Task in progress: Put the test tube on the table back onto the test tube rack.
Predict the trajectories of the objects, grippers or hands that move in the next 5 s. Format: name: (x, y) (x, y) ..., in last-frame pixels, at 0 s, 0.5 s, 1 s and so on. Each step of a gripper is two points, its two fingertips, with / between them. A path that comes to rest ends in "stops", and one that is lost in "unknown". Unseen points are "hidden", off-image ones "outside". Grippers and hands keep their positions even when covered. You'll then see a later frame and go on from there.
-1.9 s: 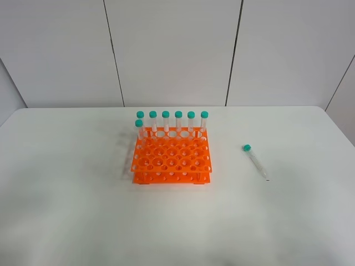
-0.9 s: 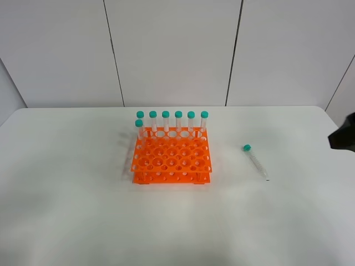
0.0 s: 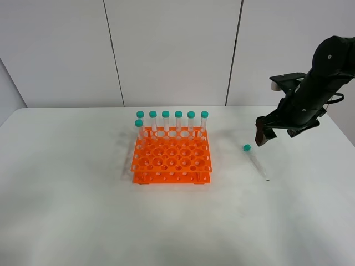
clear test tube with teal cap: (256, 161) (256, 161) (256, 161) (257, 161) (280, 148) (302, 135) (279, 128) (230, 118) (189, 128) (185, 130) (182, 130)
left gripper: outside outside outside outside outside outside outside outside (10, 152)/(7, 158) (113, 112)/(101, 121) (158, 97)/(142, 108)
right gripper: (259, 145)/(292, 136) (251, 156)/(282, 149) (246, 168)/(276, 162) (255, 166)/(262, 162) (277, 157)/(282, 152) (298, 147)/(303, 141) (278, 140)/(285, 136) (230, 132)/(237, 127) (190, 139)/(196, 134) (186, 142)/(192, 136) (183, 142)/(188, 136)

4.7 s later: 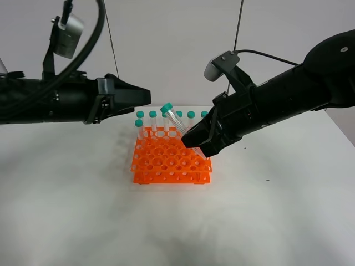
left gripper: (150, 97)/(134, 108) (163, 97)/(146, 108) (176, 97)/(159, 108) (175, 99)/(164, 106) (173, 100)/(166, 104) stops
right gripper: (185, 142)/(190, 137) (181, 141)/(187, 136) (178, 140)/(184, 135) (177, 140)/(184, 135) (177, 138)/(185, 134) (170, 143)/(189, 130) (218, 134)/(247, 121) (269, 125)/(308, 113) (302, 141)/(345, 131) (322, 181)/(354, 174) (344, 224)/(354, 224)

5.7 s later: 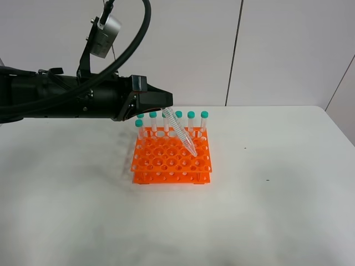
clear test tube with teal cap: (178, 127) (177, 120) (136, 109) (139, 89) (153, 107) (153, 120) (152, 125) (152, 129) (152, 133) stops
left gripper: (171, 100)/(166, 104) (169, 90)/(164, 95) (133, 89)/(135, 81) (147, 91)/(143, 73) (166, 106)/(159, 91) (165, 114)/(157, 102) (165, 119)/(156, 108) (166, 125)/(157, 113) (167, 130)/(158, 119) (168, 133)/(159, 121) (168, 133)/(161, 122)

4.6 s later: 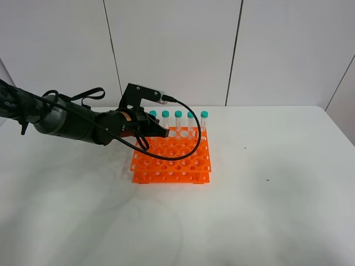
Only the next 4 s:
left gripper: (168, 133)/(159, 122) (168, 132)/(161, 120) (161, 95)/(157, 85) (145, 98)/(145, 84) (65, 120)/(90, 122) (40, 137)/(68, 137) (7, 187)/(28, 185) outside outside

